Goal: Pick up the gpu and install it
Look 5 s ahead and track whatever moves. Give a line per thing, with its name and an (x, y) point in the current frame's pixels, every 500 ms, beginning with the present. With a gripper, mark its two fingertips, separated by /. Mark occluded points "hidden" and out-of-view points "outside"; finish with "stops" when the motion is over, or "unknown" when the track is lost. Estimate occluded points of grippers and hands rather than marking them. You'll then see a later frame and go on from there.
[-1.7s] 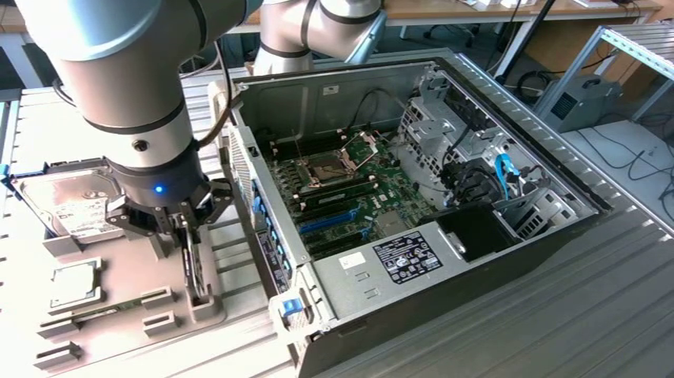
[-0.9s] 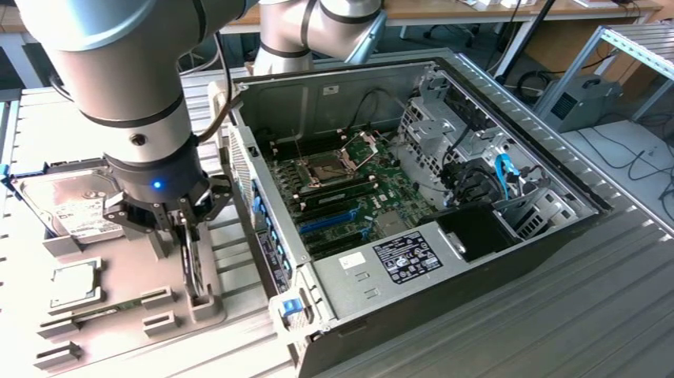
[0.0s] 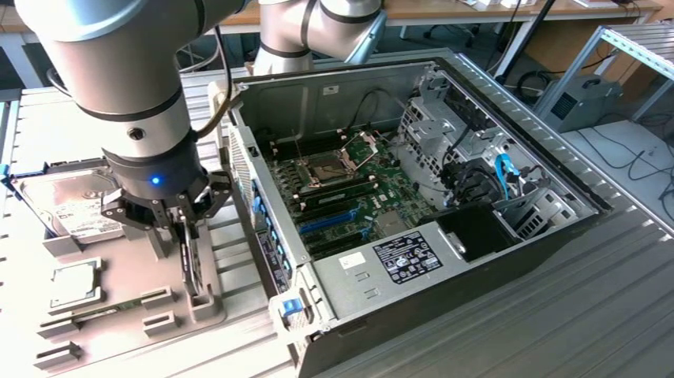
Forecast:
graphics card: (190, 253) (189, 252) (189, 250) (188, 248) (187, 247) (187, 244) (186, 242) (185, 240) (185, 237) stops
gripper: (254, 215)/(242, 216) (254, 213)/(242, 214) (254, 212)/(242, 213) (254, 210)/(241, 211) (253, 207)/(241, 208) (253, 204)/(240, 206) (253, 202)/(240, 203) (253, 200)/(240, 201) (252, 197)/(239, 198) stops

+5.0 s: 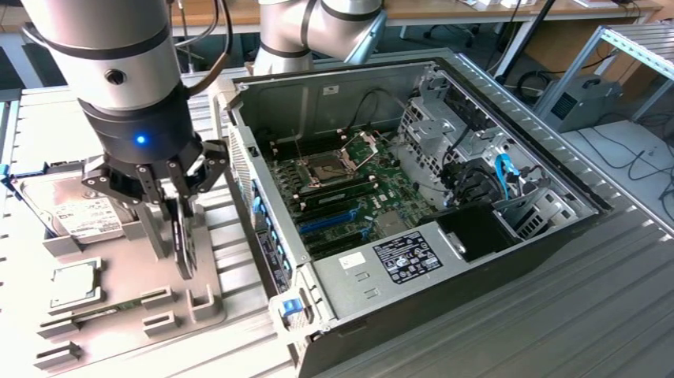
graphics card: (183, 233) (182, 230) (181, 228) (180, 225) (180, 224) (179, 221) (178, 218) (177, 216) (176, 213) (175, 210) (174, 206)
gripper: (252, 192)/(239, 194) (251, 190)/(238, 191) (251, 188)/(238, 189) (251, 186)/(238, 187) (251, 182)/(237, 184) (250, 179)/(237, 181) (250, 176)/(236, 178) (250, 174)/(236, 175) (250, 171)/(236, 172) stops

